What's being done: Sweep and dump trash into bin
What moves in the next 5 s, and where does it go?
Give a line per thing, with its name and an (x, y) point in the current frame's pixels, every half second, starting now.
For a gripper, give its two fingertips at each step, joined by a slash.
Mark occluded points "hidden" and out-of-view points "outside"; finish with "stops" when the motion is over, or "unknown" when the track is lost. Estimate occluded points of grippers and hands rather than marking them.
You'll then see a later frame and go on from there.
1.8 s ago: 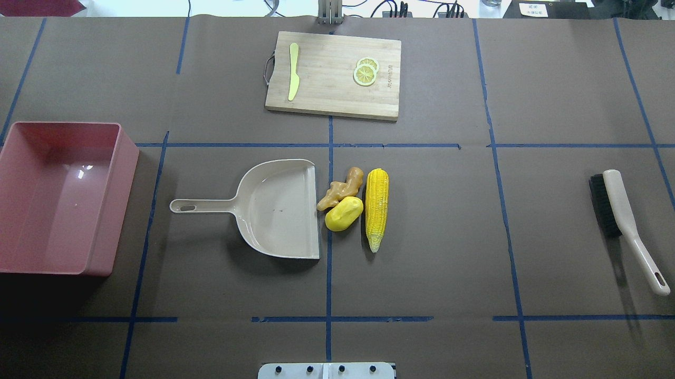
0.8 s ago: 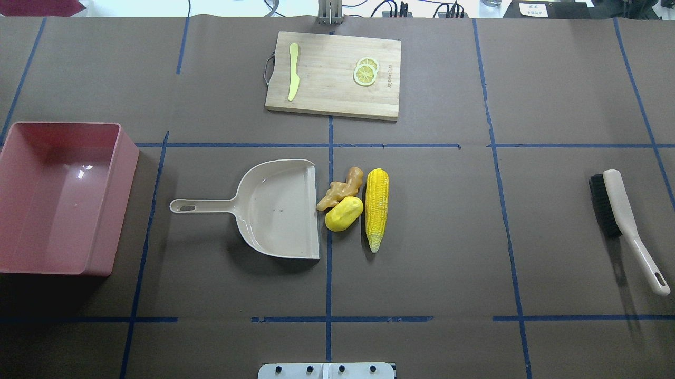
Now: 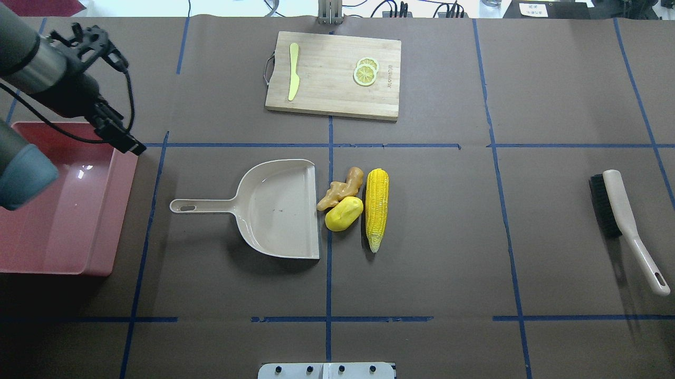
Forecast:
beige brush with black bristles: (623, 221) (623, 221) (623, 221) (623, 221) (623, 221) (623, 221) (623, 221) (623, 221) (623, 221) (613, 220) (503, 203)
robot's left gripper: (121, 125)/(141, 152) (200, 150)/(212, 186) (207, 167)/(208, 205) (210, 188)/(208, 225) (216, 197)/(213, 230) (220, 208)/(219, 221) (221, 208)/(220, 219) stops
robot's right gripper: outside outside outside outside outside (664, 188)/outside (634, 219)/(670, 219) (631, 251)/(669, 250) (621, 261)/(654, 259) (599, 261)/(610, 259) (516, 247)/(526, 244)

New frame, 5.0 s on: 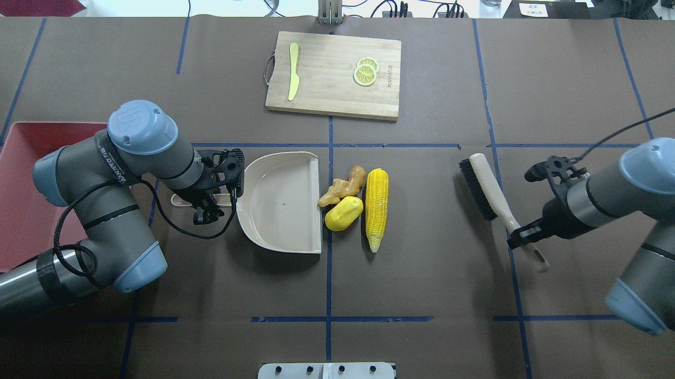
beige dustpan: (270, 202) (270, 201) (271, 201) (272, 201) (278, 205) (282, 205) (292, 203) (303, 205) (310, 206) (311, 203) (311, 186)
beige brush with black bristles: (497, 202) (471, 203) (446, 204) (422, 207) (403, 216) (386, 224) (375, 226) (359, 225) (353, 214) (371, 194) (431, 177)
yellow corn cob: (377, 208) (377, 208) (377, 208) (377, 208) (375, 209) (364, 210) (354, 209) (337, 210) (326, 212) (328, 209) (328, 194)
brown ginger root: (343, 186) (342, 186) (342, 186) (342, 186) (341, 186) (335, 182) (328, 174) (311, 180) (298, 189) (298, 188) (293, 174)
yellow toy potato: (344, 214) (344, 214) (344, 214) (344, 214) (343, 214) (338, 213) (331, 210) (317, 219) (309, 228) (309, 226) (308, 211)
robot's left gripper: (221, 203)/(220, 215) (219, 195)/(218, 207) (218, 197)/(217, 209) (222, 202)/(221, 214) (225, 206)/(225, 218) (229, 205)/(229, 217) (242, 206)/(243, 218) (255, 210)/(256, 222) (259, 210)/(260, 222) (258, 209)/(259, 221) (253, 188)/(254, 201)
robot's right gripper: (512, 246)/(522, 243) (467, 237)/(477, 233) (446, 247)/(457, 245) (425, 248)/(436, 247) (403, 260)/(414, 259) (385, 270)/(397, 270) (367, 272)/(378, 271) (346, 270)/(358, 270) (343, 262)/(355, 262) (361, 239)/(373, 240) (442, 218)/(455, 219)

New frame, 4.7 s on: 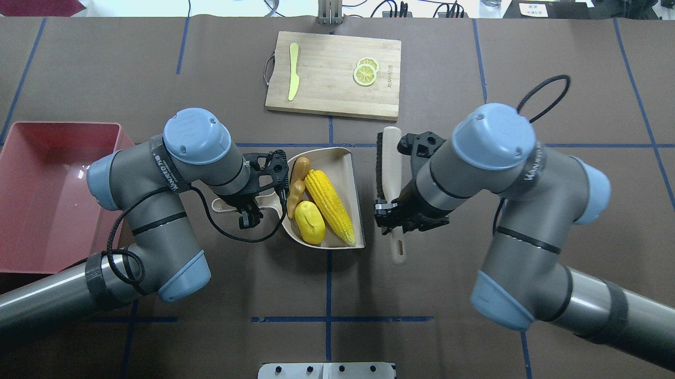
beige dustpan: (313, 199) (298, 168) (232, 111) (132, 108) (48, 122) (11, 136) (0, 133) (2, 126) (3, 130) (108, 145) (222, 197)
beige brush with black bristles: (391, 186) (479, 173) (616, 185) (657, 196) stops
yellow corn cob: (329, 206) (317, 177) (255, 118) (158, 116) (72, 133) (25, 150) (61, 200) (99, 206) stops
brown ginger root: (296, 185) (280, 158) (213, 108) (114, 106) (44, 114) hidden (17, 163) (43, 215) (37, 224) (37, 225) hidden
yellow toy potato: (309, 222) (297, 195) (235, 141) (138, 141) (67, 152) hidden (5, 200) (59, 251) (73, 248) stops
robot's left gripper: (258, 202)/(259, 214) (233, 170)/(235, 183) (174, 137)/(177, 150) (76, 134)/(79, 148) outside outside outside outside outside (22, 136)/(21, 152) (166, 200)/(165, 214)
robot's right gripper: (393, 229)/(405, 230) (500, 216)/(512, 217) (618, 235)/(630, 235) (674, 252)/outside outside outside outside outside outside outside (674, 250)/outside

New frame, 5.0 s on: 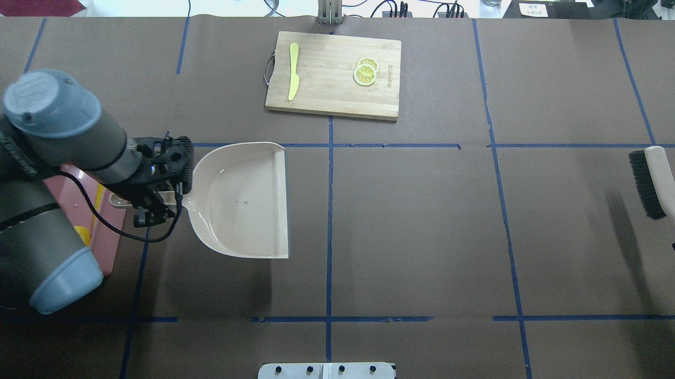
beige dustpan: (229, 200) (260, 214) (267, 218) (272, 220) stops
beige brush with black bristles: (659, 196) (658, 195) (657, 194) (656, 193) (647, 199) (632, 208) (619, 216) (619, 221) (618, 226) stops
robot's left gripper: (170, 201)/(169, 215) (208, 210)/(207, 223) (217, 214)/(216, 226) (220, 216)/(219, 229) (226, 207)/(225, 228) (191, 156)/(193, 198) (98, 124)/(110, 164) (27, 111)/(51, 145) outside outside outside
robot's right gripper: (673, 249)/outside (670, 247)/outside (669, 246)/outside (667, 244)/outside (662, 244)/(674, 243) (643, 252)/(654, 251) (623, 261)/(634, 261) (624, 268)/(636, 268) (619, 262)/(650, 260) (655, 230)/outside outside

